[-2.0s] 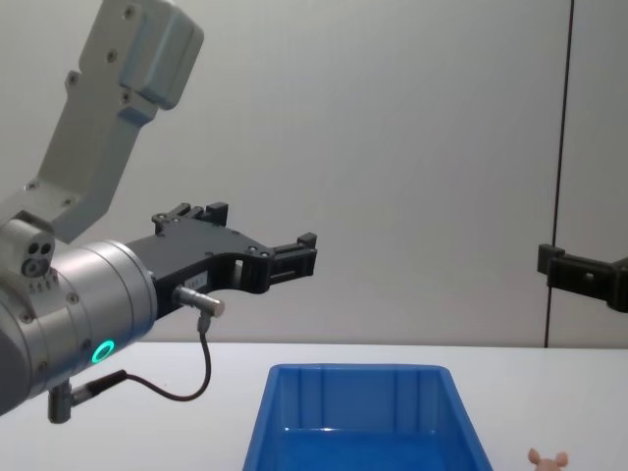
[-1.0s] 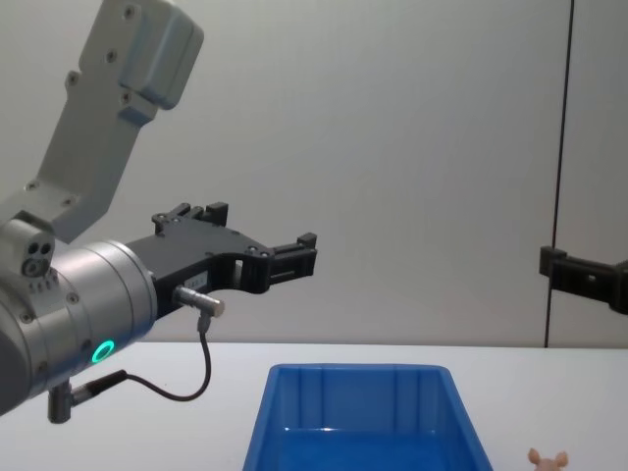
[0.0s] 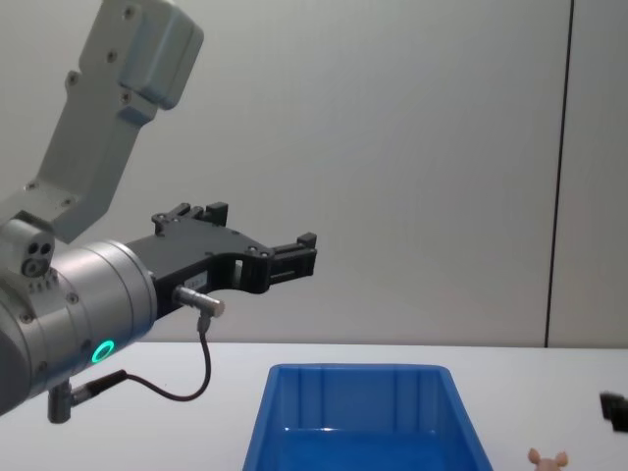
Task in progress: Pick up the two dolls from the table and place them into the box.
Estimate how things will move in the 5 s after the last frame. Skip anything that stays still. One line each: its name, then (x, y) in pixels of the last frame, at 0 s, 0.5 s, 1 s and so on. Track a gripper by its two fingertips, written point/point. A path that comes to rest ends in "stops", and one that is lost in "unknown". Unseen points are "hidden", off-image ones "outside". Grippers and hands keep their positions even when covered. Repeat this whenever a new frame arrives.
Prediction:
brown toy lion: hidden hidden hidden hidden hidden (604, 327) (546, 349) (446, 428) (328, 458) (302, 458) (302, 458)
right gripper: (608, 406)/(626, 387) outside outside outside outside (587, 351)/(610, 340) (533, 344)/(563, 332) (444, 360)/(485, 345) (396, 382)/(462, 358) (444, 391)/(522, 368) (495, 445)/(576, 423)

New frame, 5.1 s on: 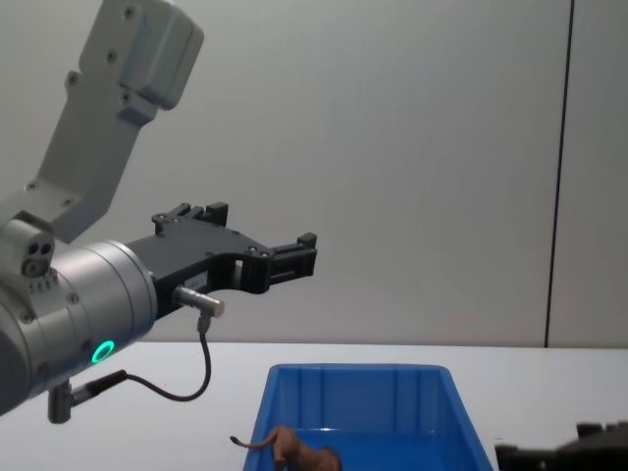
pink toy pig: hidden (551, 469) (542, 432) (533, 393) (511, 351) (438, 335) (361, 454) (354, 454) stops
left gripper: (220, 215)/(308, 247) (220, 215)/(308, 247) (220, 215)/(308, 247) (220, 215)/(308, 247) (220, 215)/(308, 247) (220, 215)/(308, 247) (220, 215)/(308, 247) (217, 216)/(305, 249) (203, 224)/(291, 259) (142, 282)/(232, 319) (100, 368)/(188, 406)
right gripper: (504, 458)/(586, 436) outside outside outside (499, 373)/(527, 360) (436, 332)/(472, 319) (402, 339)/(470, 318) (437, 318)/(515, 296) (475, 310)/(552, 287) (489, 307)/(565, 284) (493, 306)/(569, 282)

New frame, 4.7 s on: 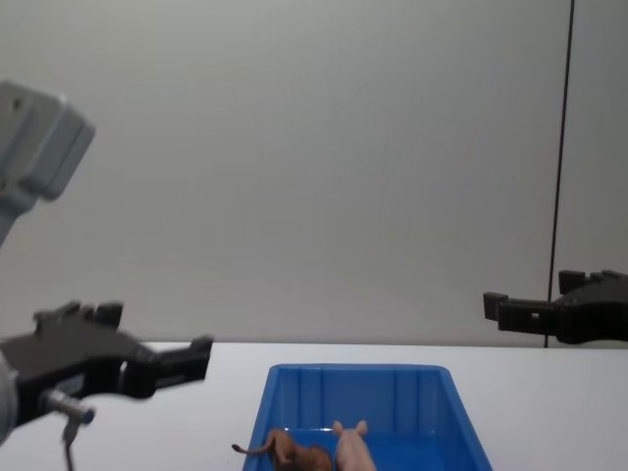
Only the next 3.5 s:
blue toy: hidden hidden hidden hidden hidden (171, 469) (245, 413) (320, 355)
left gripper: (112, 314)/(202, 351) (92, 403)/(179, 443) (103, 462)/(186, 469) outside outside (147, 468)/(189, 469) (221, 384)/(268, 404) (294, 300)/(347, 338)

